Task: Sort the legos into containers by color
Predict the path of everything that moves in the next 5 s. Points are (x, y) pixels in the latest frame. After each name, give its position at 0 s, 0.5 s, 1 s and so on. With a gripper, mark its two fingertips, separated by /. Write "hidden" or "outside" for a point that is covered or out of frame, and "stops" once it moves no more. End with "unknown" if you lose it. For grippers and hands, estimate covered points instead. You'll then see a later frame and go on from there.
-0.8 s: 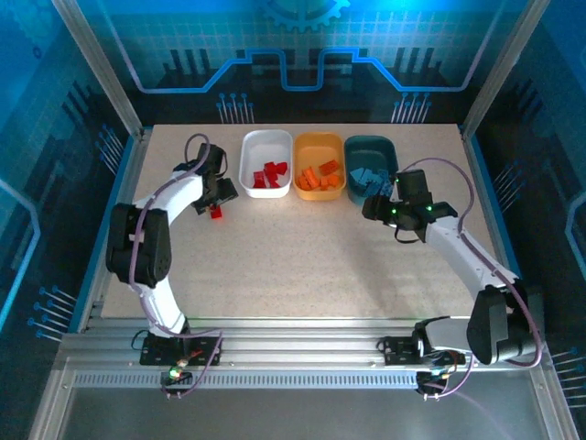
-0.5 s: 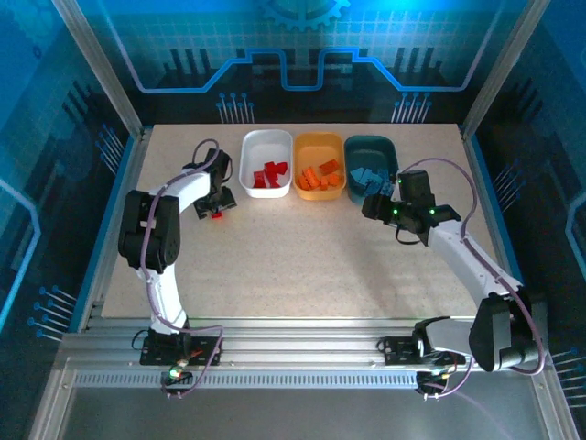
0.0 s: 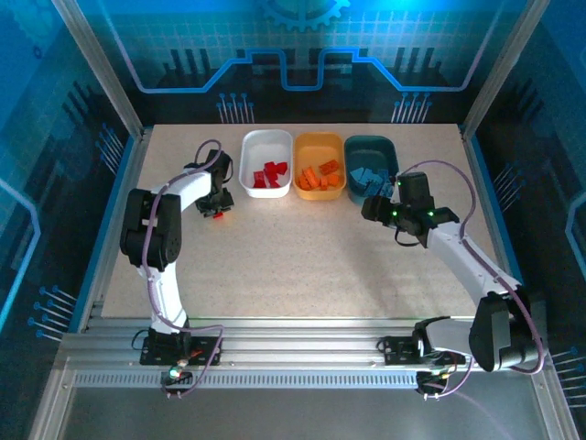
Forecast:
red lego brick: (217, 212) hidden hidden hidden (257, 173) stops
red lego brick: hidden (208, 202) (208, 202) (208, 202) (208, 202) (208, 202) hidden (273, 181) stops
robot's left gripper: (211, 213)/(220, 211) (228, 185)/(237, 182) (251, 170)/(268, 166) (214, 163)/(244, 154) (197, 205)/(221, 195) (201, 205)/(214, 200) (232, 172)/(246, 167) (247, 163)/(271, 155) (224, 169)/(254, 159) (176, 204)/(209, 194) (191, 215)/(223, 216)
robot's right gripper: (367, 208)/(386, 214) (367, 209)/(386, 215) (368, 210)/(388, 215) (365, 211)/(385, 216) (363, 212)/(382, 216) (363, 213)/(382, 217) (362, 213)/(382, 218) (363, 215)/(383, 219) (361, 202)/(389, 205) (364, 185)/(401, 182) (382, 198)/(416, 192)

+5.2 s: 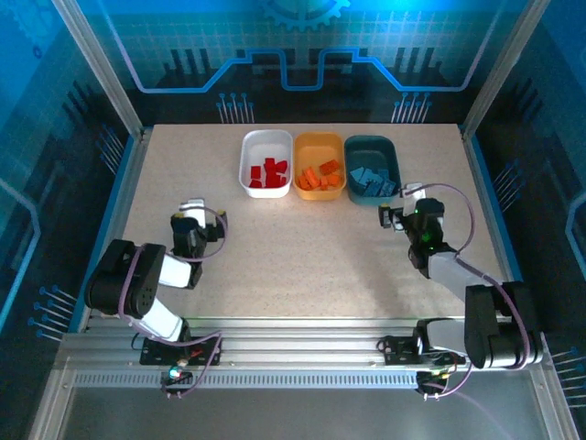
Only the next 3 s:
robot's right gripper: (386, 205)/(419, 200) (384, 200)/(416, 193) (366, 206)/(396, 196) (376, 208)/(406, 202) stops

